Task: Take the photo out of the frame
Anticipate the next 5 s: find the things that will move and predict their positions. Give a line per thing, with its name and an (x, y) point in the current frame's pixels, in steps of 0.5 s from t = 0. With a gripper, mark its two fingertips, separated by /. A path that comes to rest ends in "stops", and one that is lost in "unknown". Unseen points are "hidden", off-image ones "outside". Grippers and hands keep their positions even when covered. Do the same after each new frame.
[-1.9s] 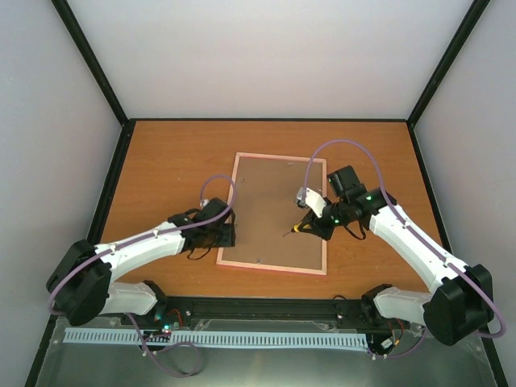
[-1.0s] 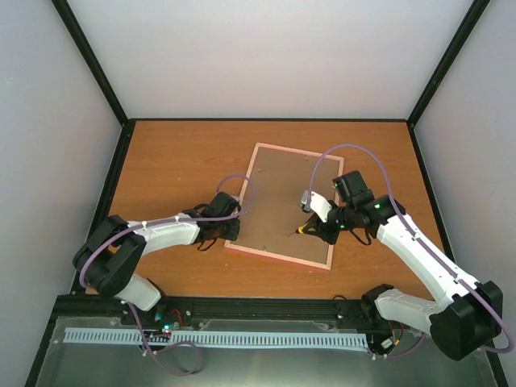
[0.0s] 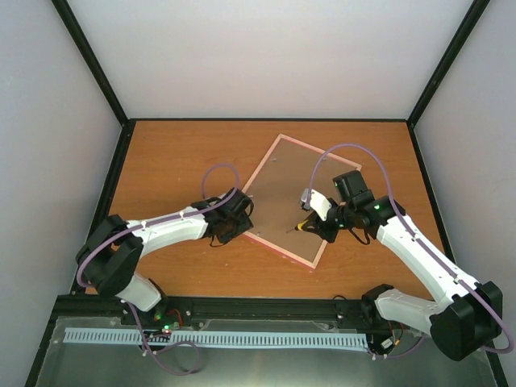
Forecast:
pink wooden picture frame: (294, 197) (296, 198) (306, 205) (313, 221) stops
yellow-handled screwdriver: (302, 226) (302, 226) (302, 226) (288, 222) (273, 216) (267, 218) (266, 218) (267, 218) (267, 215) stops
robot's left gripper: (232, 232)/(248, 222) (238, 230)/(247, 224) (238, 216)/(243, 214) (242, 212)/(247, 211) stops
robot's right gripper: (304, 227)/(305, 223) (303, 227)/(305, 224) (304, 227)/(305, 223) (290, 224)/(291, 221) (273, 215)/(275, 213) (266, 220)/(267, 218) stops

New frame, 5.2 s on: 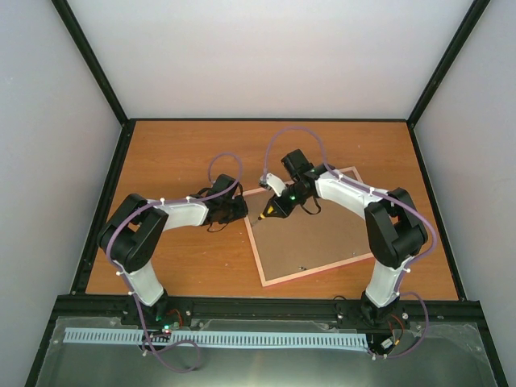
pink wooden picture frame: (314, 223) (314, 223) (306, 224) (305, 224) (305, 224) (292, 221) (279, 218) (277, 218) (277, 218) (272, 221) (271, 220)
yellow-handled screwdriver: (265, 214) (278, 200) (333, 187) (366, 195) (388, 207) (369, 228) (357, 222) (354, 203) (353, 188) (355, 212) (351, 236)
robot's left gripper: (243, 212)/(247, 211) (243, 212)/(247, 211) (221, 194)/(237, 190) (231, 230)/(248, 228) (234, 241)/(245, 241) (228, 208)/(236, 207) (219, 171)/(234, 168) (212, 221)/(228, 217) (211, 248)/(227, 241) (207, 230)/(220, 224) (215, 206)/(224, 204)
robot's right gripper: (265, 214)/(267, 212) (270, 204)/(273, 201) (335, 184)/(339, 183) (388, 187)/(392, 187) (385, 209)/(389, 207) (372, 229)/(374, 227) (353, 231)/(354, 228) (354, 174)/(357, 172) (349, 182)/(351, 180) (354, 214)/(356, 211) (350, 242)/(352, 239)

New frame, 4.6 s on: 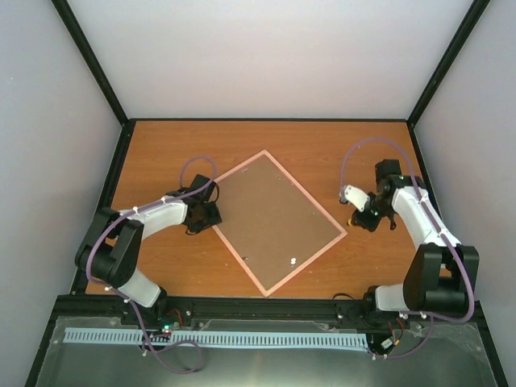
pink wooden picture frame: (269, 220) (271, 220) (278, 223) (281, 224) stops
yellow-handled screwdriver: (354, 220) (351, 240) (330, 209) (304, 189) (281, 189) (259, 190) (249, 191) (261, 192) (269, 203) (270, 218) (269, 218)
robot's left gripper: (206, 224)/(218, 219) (217, 205)/(226, 203) (225, 200)/(239, 198) (225, 217)/(235, 215) (230, 220)/(234, 219) (232, 219)/(235, 218) (233, 219)/(235, 218) (233, 218)/(236, 217) (228, 212)/(239, 210) (230, 241)/(243, 240) (232, 262)/(244, 260)
robot's right gripper: (353, 224)/(355, 221) (350, 242)/(351, 239) (338, 218)/(340, 215) (288, 183)/(289, 180) (254, 194)/(255, 191) (246, 195)/(248, 192) (245, 188)/(247, 186) (259, 189)/(262, 186) (273, 214)/(275, 211) (272, 219)/(274, 216) (271, 219)/(272, 216)

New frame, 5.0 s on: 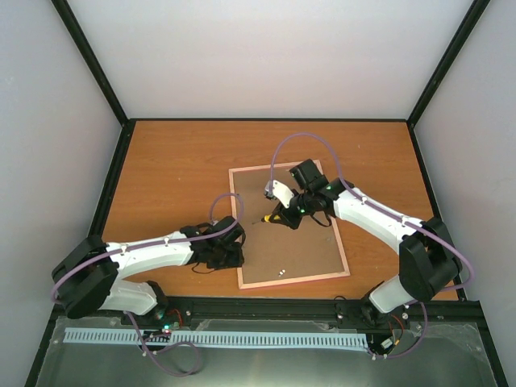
pink wooden picture frame: (285, 223) (285, 223) (287, 222) (287, 222) (287, 222) (287, 222) (288, 220) (284, 213) (275, 204) stops
yellow-handled screwdriver: (269, 219) (268, 220) (261, 238) (259, 241) (260, 239) (260, 235) (278, 216) (314, 198) (331, 205) (326, 221) (305, 227)
robot's left gripper: (232, 262)/(243, 261) (234, 261)/(240, 260) (239, 258)/(240, 258) (239, 258)/(240, 258) (237, 258)/(246, 256) (240, 257)/(245, 256) (240, 257)/(245, 256) (227, 231)/(232, 231) (217, 208)/(233, 206) (223, 246)/(236, 247) (226, 244)/(239, 244)
robot's right gripper: (271, 219)/(272, 216) (270, 221)/(271, 218) (262, 240)/(263, 237) (260, 242)/(261, 239) (261, 242)/(262, 239) (261, 239)/(262, 236) (270, 221)/(272, 218) (326, 198)/(329, 195) (327, 203)/(330, 201) (326, 223)/(328, 220) (294, 241)/(295, 238)

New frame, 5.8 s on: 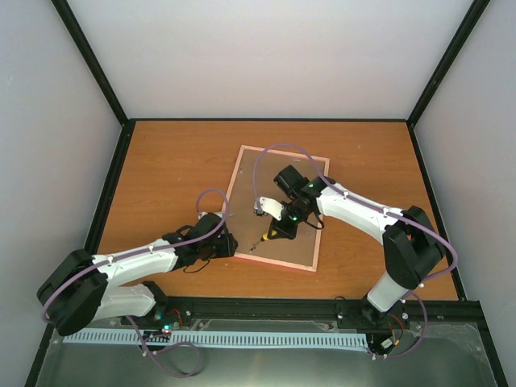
yellow-handled screwdriver: (267, 236) (266, 235) (269, 231) (267, 232) (266, 232) (264, 233) (221, 236) (192, 241) stops
robot's left gripper: (225, 246)/(237, 245) (225, 246)/(237, 245) (225, 239)/(239, 239) (256, 236)/(266, 249) (265, 245)/(268, 250) (260, 238)/(263, 242) (206, 223)/(211, 223) (190, 242)/(194, 239) (189, 247)/(194, 243) (185, 245)/(198, 236) (210, 221)/(227, 221)
robot's right gripper: (269, 237)/(270, 234) (269, 239)/(270, 235) (270, 233)/(272, 229) (271, 242)/(271, 239) (270, 246)/(270, 243) (273, 244)/(275, 229) (284, 245)/(289, 231) (278, 270)/(280, 255) (279, 271)/(280, 258) (280, 265)/(280, 260) (296, 256)/(296, 253)

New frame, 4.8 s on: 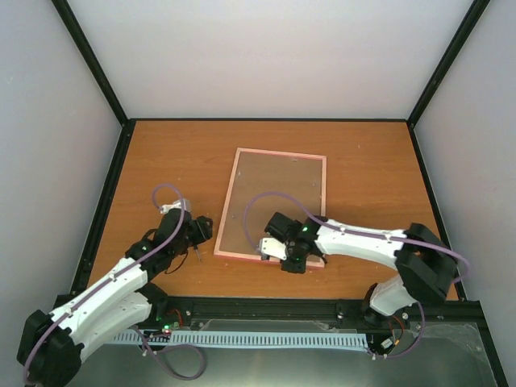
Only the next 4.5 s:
pink wooden picture frame: (276, 206) (296, 209) (298, 210) (295, 209) (294, 206) (293, 197) (299, 200) (309, 206) (319, 211) (318, 219)
robot's left gripper: (196, 227)/(212, 222) (238, 222)/(256, 235) (266, 243)/(275, 267) (270, 241)/(272, 254) (271, 240)/(272, 248) (285, 216)/(287, 224) (299, 217)/(300, 224) (302, 213)/(306, 231) (248, 226)/(261, 255) (259, 226)/(268, 247)
robot's right gripper: (287, 262)/(288, 259) (320, 257)/(320, 254) (323, 257)/(323, 254) (319, 255)/(319, 252) (316, 252)/(318, 232) (332, 235)/(335, 202) (339, 225)/(338, 200) (338, 219)/(337, 210) (353, 226)/(352, 218) (351, 233)/(350, 225)

